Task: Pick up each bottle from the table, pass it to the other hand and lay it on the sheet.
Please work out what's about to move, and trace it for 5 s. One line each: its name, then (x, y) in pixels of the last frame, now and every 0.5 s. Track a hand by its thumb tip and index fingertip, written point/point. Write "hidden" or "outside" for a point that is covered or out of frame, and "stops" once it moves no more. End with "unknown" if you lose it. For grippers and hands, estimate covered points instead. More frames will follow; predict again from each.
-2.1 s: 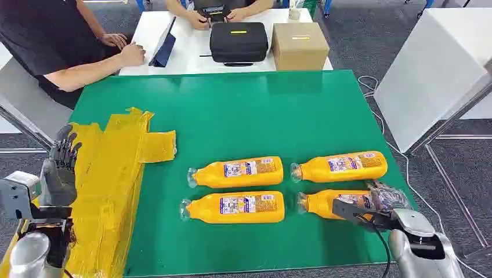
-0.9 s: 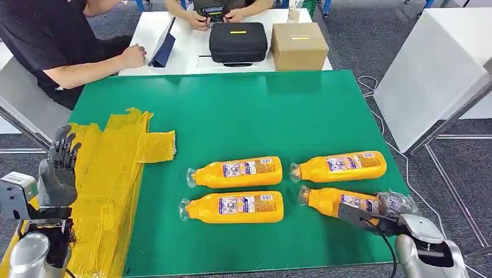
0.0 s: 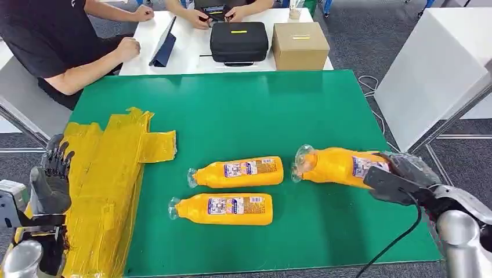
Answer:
orange juice bottle: (350, 168) (328, 127) (225, 89) (153, 106) (125, 121) (124, 121) (122, 125) (123, 129) (126, 134) (116, 145) (76, 131)
left robot hand: (36, 169)/(58, 137) (43, 162)/(65, 125) (73, 139)/(93, 99) (109, 125)/(117, 88) (138, 124)/(120, 82) (135, 123)/(116, 84) (132, 126)/(116, 91) (134, 130)/(119, 96) (139, 136)/(123, 99) (129, 148)/(110, 111) (90, 141)/(65, 105)
right robot hand: (371, 193)/(377, 154) (343, 157)/(356, 118) (242, 127)/(261, 89) (182, 146)/(202, 107) (159, 159)/(174, 118) (158, 160)/(171, 119) (159, 163)/(169, 122) (160, 167)/(168, 126) (163, 170)/(171, 124) (210, 141)/(217, 99) (261, 124)/(264, 88)
human hand (person in black shirt) on the left: (135, 41)/(140, 47) outside (64, 4)/(55, 1) (61, 4)/(53, 1) (69, 3)/(62, 1) stops

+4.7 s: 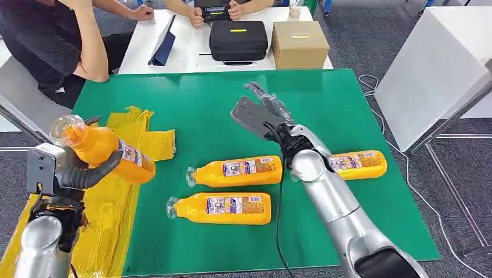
orange juice bottle: (108, 151) (55, 117) (73, 135) (115, 162) (125, 170) (129, 165) (133, 161) (134, 160) (134, 160) (134, 160) (127, 159)
left robot hand: (120, 154)/(98, 118) (71, 132)/(42, 96) (100, 147)/(89, 105) (140, 172)/(134, 136) (149, 180)/(145, 144) (131, 166)/(110, 133) (113, 152)/(75, 122) (40, 169)/(17, 133) (7, 174)/(3, 147) (2, 175)/(2, 151) outside
right robot hand: (240, 121)/(246, 84) (275, 125)/(276, 91) (261, 119)/(262, 87) (251, 124)/(252, 91) (243, 131)/(247, 98) (261, 146)/(264, 113) (279, 162)/(282, 128) (300, 173)/(308, 136) (320, 184)/(334, 150) (331, 184)/(345, 151) (329, 181)/(340, 150)
human hand (person in black shirt) on the left: (68, 3)/(59, 1) (68, 3)/(59, 1) (68, 3)/(59, 1) (68, 3)/(59, 1) (68, 3)/(59, 1) (70, 3)/(63, 1) (72, 3)/(67, 1) (75, 3)/(70, 1) (77, 3)/(72, 1) (81, 3)/(76, 1) (88, 52)/(81, 60)

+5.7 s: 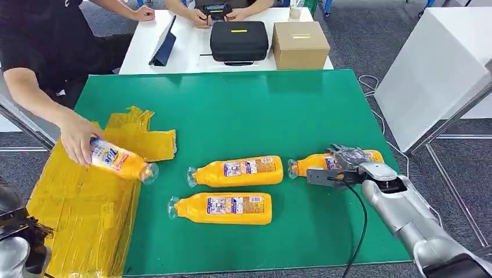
orange juice bottle: (115, 159) (133, 99) (147, 51) stops
orange juice bottle: (337, 165) (337, 164) (337, 164) (337, 164) (337, 164) (343, 163) (345, 164) (348, 166) (352, 167) (355, 168) (349, 140)
right robot hand: (323, 178)/(327, 149) (330, 176)/(334, 145) (335, 174)/(340, 142) (335, 174)/(339, 142) (337, 174)/(341, 144) (344, 175)/(348, 145) (348, 177)/(353, 146) (354, 179)/(359, 148) (362, 181)/(367, 151) (369, 183)/(375, 155) (362, 161)/(373, 131)
human hand (person in black shirt) on the left: (101, 138)/(89, 164) (120, 92)/(115, 115) (133, 55)/(133, 73) (118, 55)/(123, 63) stops

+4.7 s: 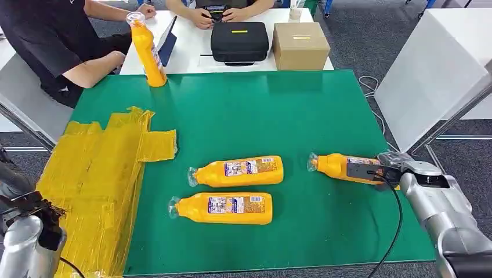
orange juice bottle: (357, 169) (344, 121) (332, 73) (277, 62) (225, 87) (200, 92) (190, 88) (193, 88) (198, 89) stops
left robot hand: (2, 170)/(2, 149) outside outside (26, 152)/(34, 117) (109, 131)/(97, 94) (178, 123)/(154, 81) (189, 117)/(160, 76) (184, 119)/(155, 79) (179, 123)/(151, 84) (176, 126)/(150, 88) (185, 125)/(158, 86)
right robot hand: (372, 184)/(378, 156) (356, 146)/(369, 114) (339, 108)/(360, 73) (284, 102)/(308, 66) (236, 126)/(258, 90) (208, 135)/(232, 103) (197, 134)/(223, 102) (199, 134)/(225, 101) (202, 134)/(228, 100) stops

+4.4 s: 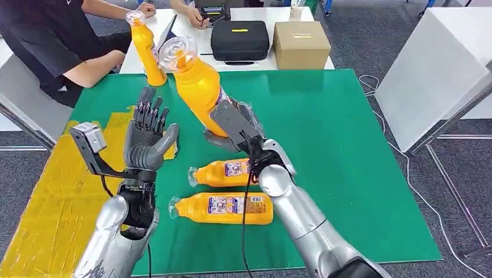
orange juice bottle: (201, 91) (199, 89) (197, 88) (195, 87) (183, 102) (171, 123) (164, 131) (160, 132) (160, 128) (160, 124) (166, 126)
left robot hand: (175, 126)/(148, 88) (183, 125)/(156, 86) (192, 124)/(164, 84) (201, 124)/(171, 82) (192, 125)/(160, 91) (185, 130)/(154, 95) (178, 134)/(150, 95) (173, 134)/(148, 97) (172, 130)/(154, 97) (173, 126)/(156, 95) (179, 129)/(163, 97)
right robot hand: (205, 134)/(231, 100) (204, 134)/(230, 101) (203, 135)/(229, 102) (201, 135)/(228, 103) (196, 145)/(218, 111) (190, 159)/(206, 123) (188, 167)/(199, 129) (187, 167)/(197, 128) (187, 164)/(197, 124) (187, 161)/(197, 120) (190, 162)/(202, 121)

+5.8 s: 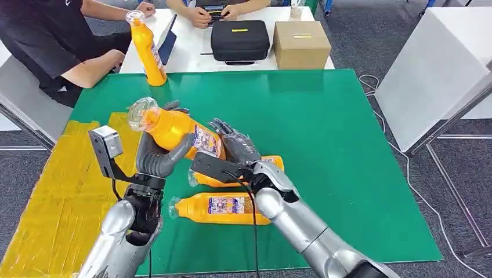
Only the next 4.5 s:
orange juice bottle: (178, 133) (182, 144) (182, 151) (154, 140) (93, 110) (102, 115) (108, 139) (101, 157) (100, 168) (105, 167)
left robot hand: (191, 137)/(177, 103) (185, 146)/(171, 113) (179, 152)/(164, 119) (161, 146)/(147, 111) (124, 131)/(114, 89) (134, 137)/(135, 100) (137, 158)/(141, 126) (131, 173)/(133, 143) (129, 183)/(131, 152) (133, 183)/(137, 152)
right robot hand: (197, 164)/(210, 122) (233, 148)/(243, 110) (259, 139)/(266, 104) (275, 140)/(283, 105) (303, 143)/(313, 106) (308, 149)/(318, 112) (311, 167)/(316, 127) (314, 177)/(317, 136) (310, 184)/(311, 142) (304, 180)/(306, 139)

